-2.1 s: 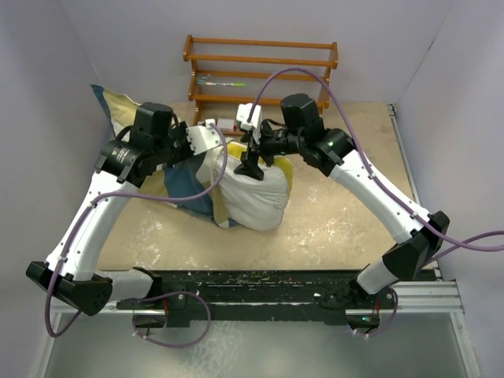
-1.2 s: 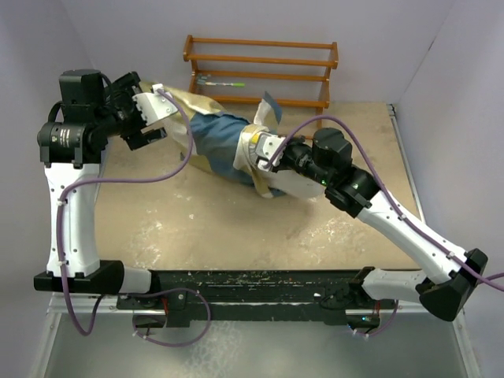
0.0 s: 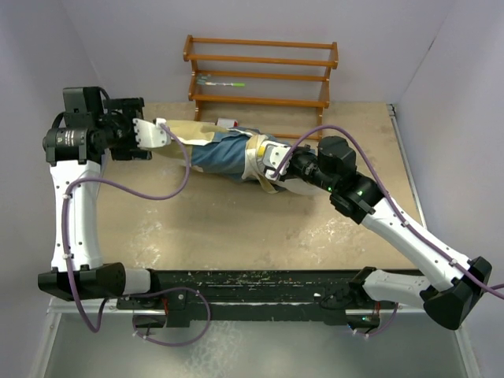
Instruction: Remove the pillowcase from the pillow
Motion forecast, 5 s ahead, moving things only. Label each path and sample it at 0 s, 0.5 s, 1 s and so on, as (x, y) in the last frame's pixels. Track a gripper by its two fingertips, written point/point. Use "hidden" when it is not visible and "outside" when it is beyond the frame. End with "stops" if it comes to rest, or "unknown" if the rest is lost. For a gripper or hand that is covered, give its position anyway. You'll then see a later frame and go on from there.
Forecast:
white pillow with yellow trim: (257, 161) (259, 161) (252, 147) (266, 128) (303, 134) (275, 139) (252, 149) (261, 160) (259, 162) (256, 160) (251, 156)
blue and tan checked pillowcase: (217, 151) (217, 151) (194, 138) (202, 119) (249, 136) (223, 156) (192, 178) (208, 151) (209, 149) (203, 148) (195, 143)
robot's left gripper: (131, 109)/(136, 143) (125, 130)/(125, 130) (84, 92)/(84, 92) (69, 89)/(69, 89) (14, 103)/(16, 104) (129, 137)/(146, 165) (137, 137)/(155, 167) (144, 107)/(164, 139) (165, 175)/(173, 200) (163, 178)/(174, 197) (166, 181)/(166, 181)
robot's right gripper: (271, 149)/(271, 147) (273, 147)/(274, 146) (296, 123)/(297, 121) (336, 101)/(338, 100) (372, 99)/(374, 99) (298, 112)/(300, 111) (292, 88)/(293, 88) (308, 132)/(309, 132) (297, 134)/(298, 134) (292, 133)/(293, 132) (287, 135)/(289, 134)

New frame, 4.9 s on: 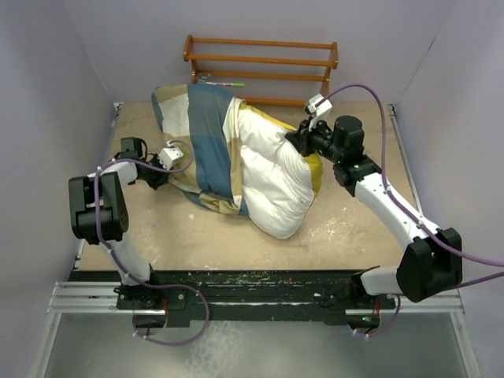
white pillow with yellow trim: (253, 161) (247, 143) (278, 139) (279, 133) (265, 154) (259, 174) (275, 147) (275, 143) (274, 141) (277, 140) (299, 135)
blue and tan checked pillowcase: (201, 148) (180, 130) (191, 131) (189, 129) (191, 182) (186, 227) (194, 193) (195, 189) (194, 191) (188, 188) (173, 181)
robot's left gripper: (168, 181)/(168, 181) (106, 162)/(106, 162) (82, 172)/(82, 172) (68, 146)/(75, 150) (140, 139)/(156, 169) (173, 164)/(178, 193) (140, 116)/(153, 149) (168, 154)/(174, 184) (169, 160)/(175, 186) (171, 171)/(171, 171) (110, 146)/(110, 146)
robot's right gripper: (287, 135)/(288, 134) (296, 116)/(298, 115) (357, 103)/(359, 103) (366, 109)/(368, 108) (304, 120)/(305, 119) (302, 122)/(303, 120) (316, 104)/(317, 103) (314, 101)/(315, 100) (311, 101)/(313, 100) (313, 99)/(315, 98) (352, 96)/(354, 96)

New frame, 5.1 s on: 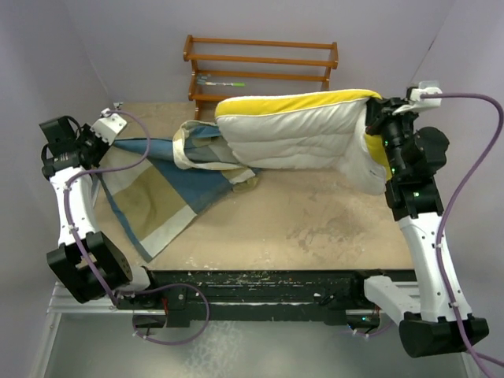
white pillow with yellow trim: (307, 134) (317, 125) (288, 126) (255, 161) (254, 209) stops
blue and tan checked pillowcase: (169, 179) (161, 164) (136, 154) (141, 174) (139, 182) (138, 183) (134, 180) stops
robot's left gripper: (101, 146)/(101, 146) (107, 117)/(107, 117) (112, 77)/(112, 77) (144, 128)/(168, 143) (139, 117)/(163, 136) (140, 153)/(165, 165) (156, 191)/(179, 198) (160, 193)/(182, 204) (149, 196)/(175, 203) (145, 200)/(172, 205) (145, 200)/(172, 206)
robot's right gripper: (371, 94)/(373, 94) (365, 94)/(367, 94) (340, 89)/(342, 88) (302, 141)/(304, 139) (304, 173)/(329, 160) (322, 168)/(350, 172) (363, 182)/(391, 196) (364, 192)/(391, 206) (361, 194)/(388, 209) (353, 193)/(382, 202) (345, 193)/(374, 197)

